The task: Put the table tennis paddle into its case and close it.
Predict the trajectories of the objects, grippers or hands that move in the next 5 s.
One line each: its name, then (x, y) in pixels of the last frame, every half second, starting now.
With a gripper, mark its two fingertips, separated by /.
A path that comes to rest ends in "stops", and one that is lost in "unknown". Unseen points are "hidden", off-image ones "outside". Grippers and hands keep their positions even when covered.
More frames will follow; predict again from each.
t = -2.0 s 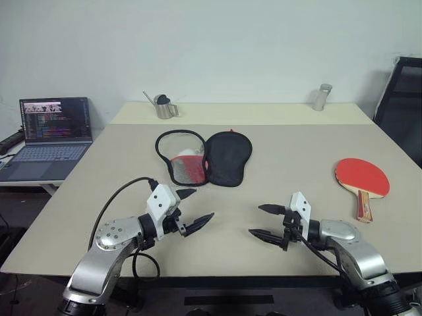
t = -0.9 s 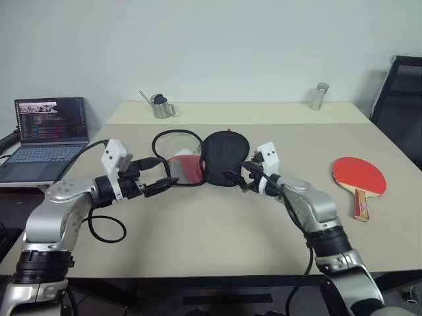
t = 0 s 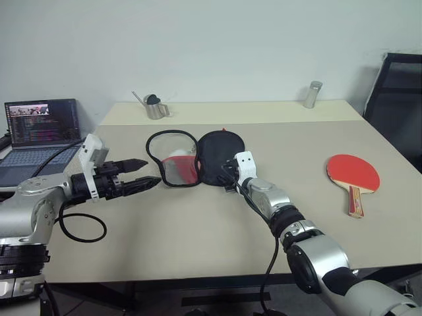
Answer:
red and black paddle case: (196, 157) (201, 161) (207, 165) (214, 170) (228, 178) (231, 179) (231, 176) (235, 171) stops
white plush zipper charm: (180, 156) (179, 157) (179, 157) (178, 158) (190, 158) (194, 157) (195, 156) (199, 156) stops
left gripper: (148, 163)/(162, 179) (161, 167)/(174, 186) (177, 172)/(186, 195) (192, 177)/(199, 203) (198, 172)/(204, 198) (203, 169)/(209, 194) (209, 167)/(215, 192) (214, 165)/(220, 190) stops
right gripper: (223, 166)/(218, 178) (233, 171)/(229, 180) (246, 176)/(243, 183) (260, 181)/(257, 186) (276, 189)/(274, 193) (276, 191)/(274, 195) (272, 189)/(271, 193) (275, 186)/(274, 190) (277, 186)/(275, 191) (311, 156)/(295, 170) (343, 174)/(328, 186)

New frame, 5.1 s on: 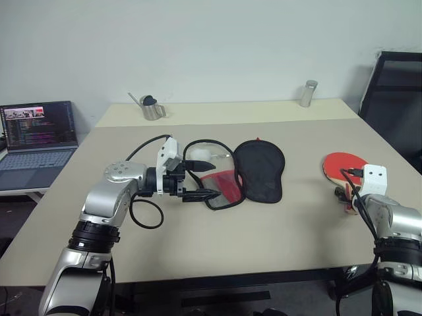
red table tennis paddle: (349, 177) (346, 178) (334, 168) (294, 144) (258, 158) (257, 161) (255, 164) (258, 165) stops
red and black paddle case: (235, 172) (234, 173) (236, 173) (234, 172) (235, 172) (233, 172) (233, 172) (235, 172) (235, 172) (236, 172) (246, 171)
left gripper: (216, 167)/(222, 193) (214, 169)/(220, 194) (210, 170)/(216, 195) (203, 171)/(210, 197) (202, 172)/(210, 197) (202, 172)/(210, 197) (202, 172)/(210, 197) (193, 163)/(205, 186) (171, 169)/(186, 185) (179, 172)/(195, 186) (214, 159)/(229, 175)
right gripper: (349, 178)/(335, 190) (347, 187)/(339, 190) (338, 181)/(331, 184) (299, 161)/(292, 164) (263, 175)/(255, 178) (262, 176)/(253, 178) (263, 172)/(247, 173) (266, 145)/(247, 159) (275, 151)/(258, 169) (274, 148)/(259, 171) (291, 153)/(275, 176)

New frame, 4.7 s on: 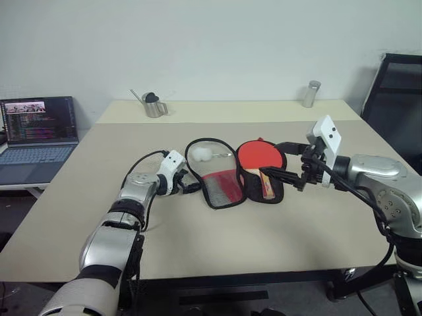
red table tennis paddle: (260, 165) (261, 165) (261, 165) (260, 165) (259, 165) (256, 165) (248, 166) (229, 181) (219, 198) (218, 212) (219, 215)
red and black paddle case: (237, 172) (252, 170) (262, 169) (260, 169) (259, 169) (257, 169) (250, 170) (231, 186) (221, 205) (220, 220) (221, 223)
white plush zipper charm: (202, 154) hidden hidden hidden (200, 154) (199, 154) (194, 155) (189, 156) (180, 163) (169, 175) (167, 178)
left gripper: (188, 171)/(204, 185) (232, 151)/(246, 169) (251, 142)/(264, 162) (228, 145)/(240, 165) (205, 148)/(217, 167) (199, 152)/(211, 172) (191, 170)/(201, 191) (189, 189)/(196, 213) (191, 199)/(195, 225) (191, 205)/(193, 235) (184, 190)/(191, 216)
right gripper: (274, 145)/(259, 169) (302, 159)/(285, 180) (317, 167)/(298, 185) (301, 168)/(285, 180) (285, 168)/(271, 175) (272, 172)/(264, 176) (260, 176)/(256, 179) (242, 191)/(238, 195) (233, 210)/(229, 214) (233, 225)/(230, 230) (238, 209)/(227, 217)

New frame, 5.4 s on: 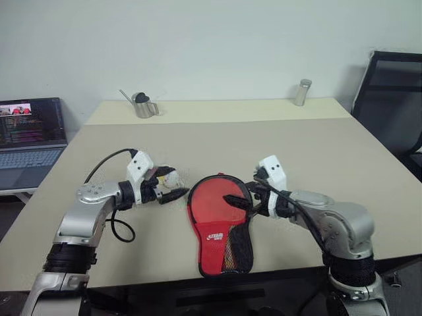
white plush zipper charm: (168, 178) (169, 177) (171, 177) (173, 174) (173, 171) (190, 161) (203, 151) (221, 144) (260, 151) (286, 175) (285, 194)
left gripper: (176, 169)/(190, 189) (171, 167)/(186, 182) (171, 169)/(185, 180) (171, 174)/(183, 182) (171, 176)/(179, 181) (186, 167)/(193, 172) (199, 155)/(206, 160) (216, 146)/(222, 151) (255, 152)/(258, 158) (280, 168)/(283, 177) (265, 175)/(272, 191)
right gripper: (245, 185)/(223, 197) (234, 187)/(215, 201) (232, 188)/(213, 202) (225, 189)/(207, 207) (213, 192)/(198, 213) (217, 196)/(203, 215) (220, 197)/(205, 215) (220, 200)/(206, 217) (222, 203)/(208, 221) stops

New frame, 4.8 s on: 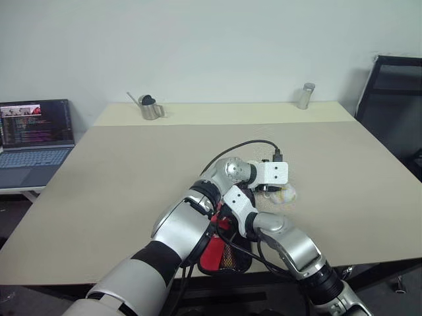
red table tennis paddle: (223, 215) (224, 215) (226, 215) (224, 215) (224, 215) (224, 215) (225, 216) (228, 219) (231, 221) (231, 221) (227, 222)
red and black paddle case: (224, 223) (225, 223) (226, 223) (225, 223) (225, 223) (225, 223) (226, 224) (229, 226) (232, 228) (232, 228) (228, 229)
white plush zipper charm: (284, 194) (287, 194) (291, 195) (288, 195) (288, 195) (289, 198) (292, 224) (290, 273) (282, 314) (258, 290) (261, 297)
left gripper: (276, 175)/(282, 189) (249, 175)/(257, 194) (222, 176)/(232, 199) (222, 184)/(230, 207) (226, 184)/(235, 206) (229, 188)/(236, 211) (230, 192)/(235, 215) (232, 195)/(237, 218) (236, 196)/(241, 219) (237, 195)/(242, 218) (227, 196)/(235, 220)
right gripper: (220, 204)/(206, 222) (229, 197)/(213, 214) (239, 190)/(220, 206) (282, 176)/(269, 200) (286, 186)/(280, 205) (289, 197)/(285, 204) (295, 223)/(291, 230) (296, 271)/(292, 278) (291, 307)/(288, 314) (286, 253)/(273, 270) (282, 199)/(270, 219)

